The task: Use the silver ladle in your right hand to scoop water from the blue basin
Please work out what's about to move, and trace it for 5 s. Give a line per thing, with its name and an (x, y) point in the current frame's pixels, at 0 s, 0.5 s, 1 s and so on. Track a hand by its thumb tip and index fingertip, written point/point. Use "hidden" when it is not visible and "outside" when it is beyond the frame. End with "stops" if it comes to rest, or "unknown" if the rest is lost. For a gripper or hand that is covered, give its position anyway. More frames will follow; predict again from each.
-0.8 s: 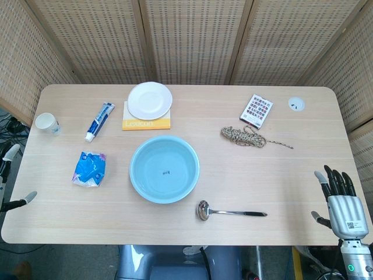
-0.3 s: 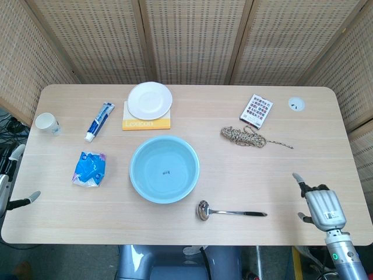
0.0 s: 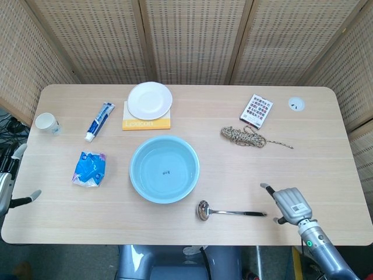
silver ladle with black handle: (229, 212) (229, 212) (229, 212) (229, 212) (229, 212) (230, 215) (229, 217) (224, 212) (218, 204) (203, 180) (188, 166)
right robot hand: (274, 219)/(261, 185) (254, 220)/(246, 204) (247, 220)/(243, 206) (247, 220)/(245, 209) (249, 218)/(246, 210) (251, 216)/(247, 211) (249, 216)/(245, 210) (245, 213)/(242, 207) (240, 204)/(237, 199) (224, 180)/(221, 175) (206, 167)/(203, 161)

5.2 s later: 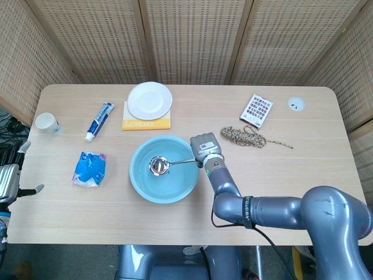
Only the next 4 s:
silver ladle with black handle: (182, 163) (182, 165) (182, 160) (184, 167) (186, 171) (180, 171) (180, 162) (182, 158) (185, 157)
right robot hand: (199, 164)/(195, 159) (196, 160)/(191, 156) (193, 155)/(187, 153) (196, 161)/(190, 160) (199, 164)/(192, 164) (197, 166)/(191, 164) (198, 163)/(192, 158) (200, 158)/(194, 153) (200, 157)/(195, 153)

